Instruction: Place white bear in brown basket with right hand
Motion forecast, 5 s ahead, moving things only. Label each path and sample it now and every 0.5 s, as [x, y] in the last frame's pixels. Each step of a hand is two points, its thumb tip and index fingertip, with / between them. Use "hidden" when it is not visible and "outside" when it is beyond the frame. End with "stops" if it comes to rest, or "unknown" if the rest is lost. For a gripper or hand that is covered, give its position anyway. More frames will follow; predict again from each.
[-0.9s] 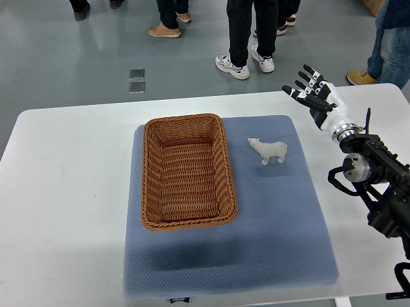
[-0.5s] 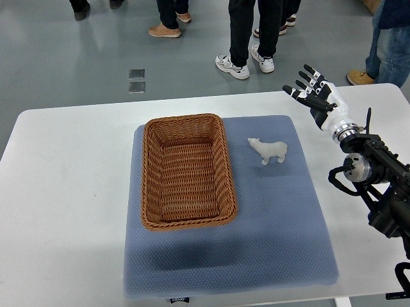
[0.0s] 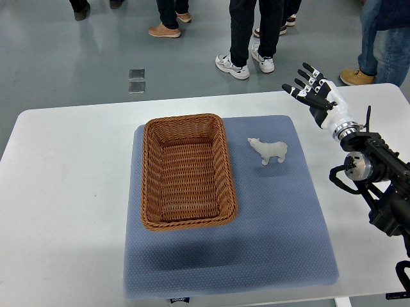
white toy bear: [268, 150] [268, 150] [268, 150] [268, 150] [268, 150] [268, 150] [268, 150] [267, 145] [265, 133] [232, 105] [192, 151]
white and black robot hand: [283, 86]/[304, 64] [288, 85]/[309, 63] [281, 101]/[296, 71] [275, 117]/[284, 78] [272, 131]/[274, 90] [272, 142]/[268, 106] [272, 153]/[261, 123] [270, 155]/[258, 129] [267, 143]/[259, 122] [235, 116]/[226, 95] [199, 159]/[184, 142]

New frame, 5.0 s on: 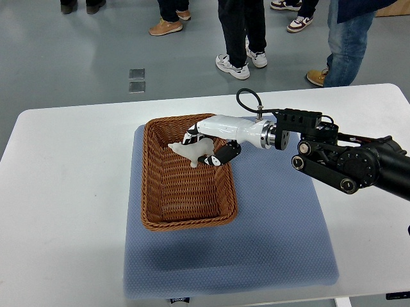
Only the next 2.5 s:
white toy bear: [192, 151] [192, 159] [193, 168] [193, 171] stops
white and black robot hand: [199, 159]/[184, 142] [213, 143]/[201, 113] [226, 126]/[217, 83] [253, 105]/[258, 65] [283, 86]/[302, 59] [286, 94]/[303, 75]

